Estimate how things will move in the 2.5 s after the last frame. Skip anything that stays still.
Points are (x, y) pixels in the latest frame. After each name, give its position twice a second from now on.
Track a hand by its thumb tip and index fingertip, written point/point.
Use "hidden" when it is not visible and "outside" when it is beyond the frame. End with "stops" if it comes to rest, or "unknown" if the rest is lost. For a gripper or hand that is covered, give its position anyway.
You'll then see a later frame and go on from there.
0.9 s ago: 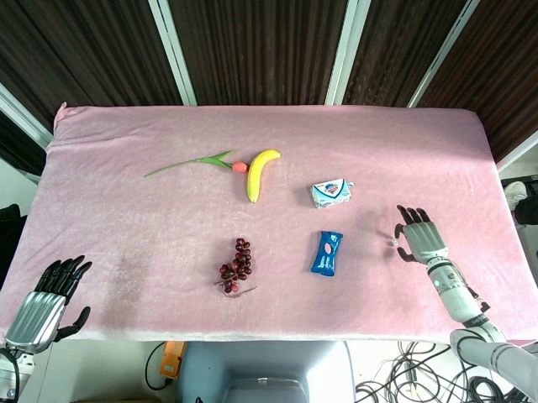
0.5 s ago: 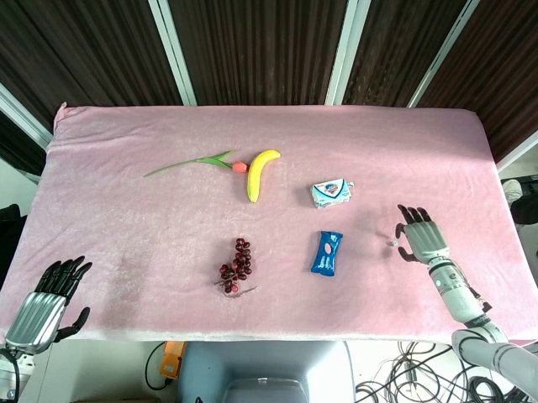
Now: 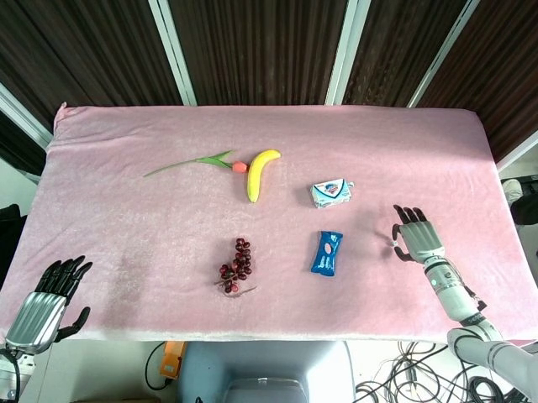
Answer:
small white die: (394, 243) (396, 243) (384, 233) (384, 231) (418, 244) (427, 247)
right robot hand: (396, 247)/(395, 239) (396, 247)/(397, 240) (386, 234)/(388, 221) (393, 222)/(402, 173) (410, 239)/(423, 182) (428, 283)/(435, 226)

